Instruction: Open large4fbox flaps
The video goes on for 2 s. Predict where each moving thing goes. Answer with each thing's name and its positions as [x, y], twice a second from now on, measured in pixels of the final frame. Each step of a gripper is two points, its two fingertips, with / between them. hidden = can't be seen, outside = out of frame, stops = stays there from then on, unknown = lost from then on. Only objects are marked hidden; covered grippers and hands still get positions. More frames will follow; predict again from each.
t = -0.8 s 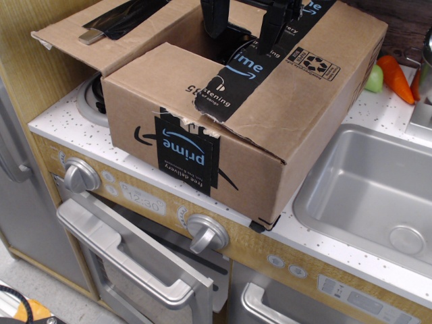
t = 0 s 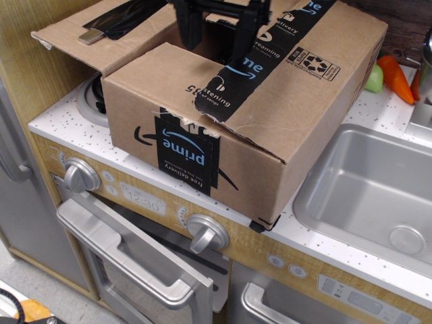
cardboard box flap with prime tape: [297, 72] [297, 72] [299, 67] [314, 59] [327, 55]
black robot gripper: [191, 49]/[236, 65] [204, 66]/[251, 66] [233, 72]/[285, 58] [281, 60]/[337, 41] [313, 57]/[368, 35]

